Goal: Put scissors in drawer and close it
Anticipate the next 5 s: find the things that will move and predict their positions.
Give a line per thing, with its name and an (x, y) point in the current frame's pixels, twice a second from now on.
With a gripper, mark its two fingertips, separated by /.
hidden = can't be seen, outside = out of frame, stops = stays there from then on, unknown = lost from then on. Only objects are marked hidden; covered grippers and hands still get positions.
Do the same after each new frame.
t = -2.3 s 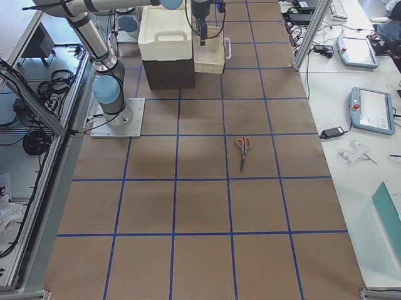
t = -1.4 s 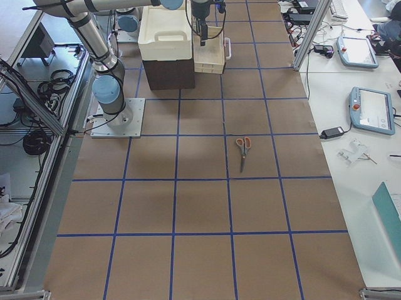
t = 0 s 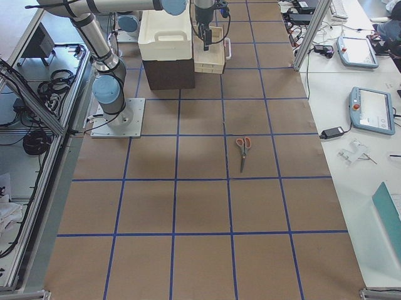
left gripper: (206, 51)/(205, 44) (221, 81)/(212, 71) (235, 110)/(219, 98) (246, 130)/(228, 123) (255, 147)/(235, 144) (254, 149)/(235, 147) (253, 151)/(236, 150) (252, 152)/(236, 151) (251, 153)/(236, 152) (249, 154)/(238, 153) (248, 154)/(240, 153)

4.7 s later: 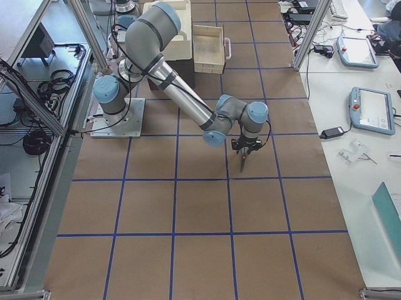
orange-handled scissors: (243, 151) (243, 151) (243, 151) (246, 145) (244, 125) (237, 95) (230, 64) (224, 55) (219, 47) (214, 40) (212, 41)
left gripper: (249, 154)/(238, 153) (247, 154)/(240, 154) (246, 154)/(241, 154) (248, 148)/(243, 147) (247, 128)/(242, 127) (240, 96)/(235, 96) (233, 65)/(228, 65) (228, 56)/(222, 56) (222, 47)/(217, 47) (217, 41)/(212, 41) (215, 42)/(210, 42)

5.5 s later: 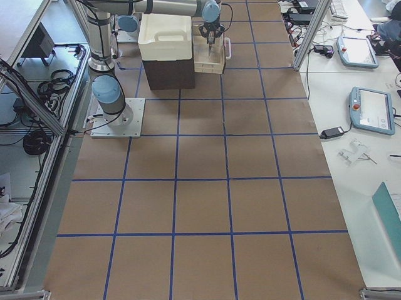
left gripper: (213, 43)/(208, 43) (212, 44)/(207, 44) (217, 42)/(208, 41) (221, 40)/(208, 39) (226, 38)/(209, 37) (227, 46)/(210, 40) (221, 49)/(210, 41) (215, 49)/(210, 41) (211, 48)/(211, 41) stops
right gripper: outside outside outside outside outside outside outside (244, 20)/(244, 15) (244, 33)/(244, 27) (241, 41)/(240, 35) (237, 48)/(236, 42)

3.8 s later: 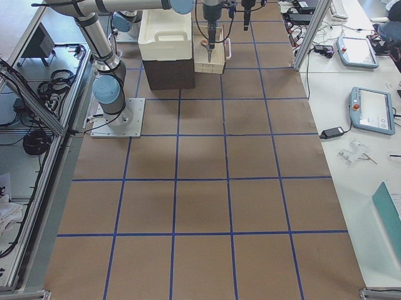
wooden drawer with white handle: (209, 49) (209, 49) (209, 49) (209, 49) (209, 49) (208, 49) (205, 48) (201, 48) (197, 48) (193, 48) (188, 47)
right gripper: (246, 31)/(246, 25) (242, 38)/(242, 32) (238, 46)/(238, 40) (234, 54)/(234, 47) (232, 52)/(231, 46) (229, 50)/(229, 44) (226, 48)/(226, 42) (223, 47)/(222, 42) (218, 46)/(218, 41) (214, 46)/(213, 41) (210, 45)/(209, 40)

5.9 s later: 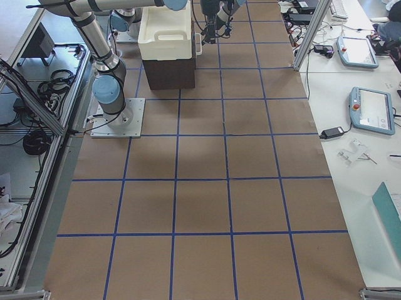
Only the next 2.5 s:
right gripper: (203, 45)/(202, 40) (207, 41)/(206, 36) (210, 37)/(210, 32) outside outside outside

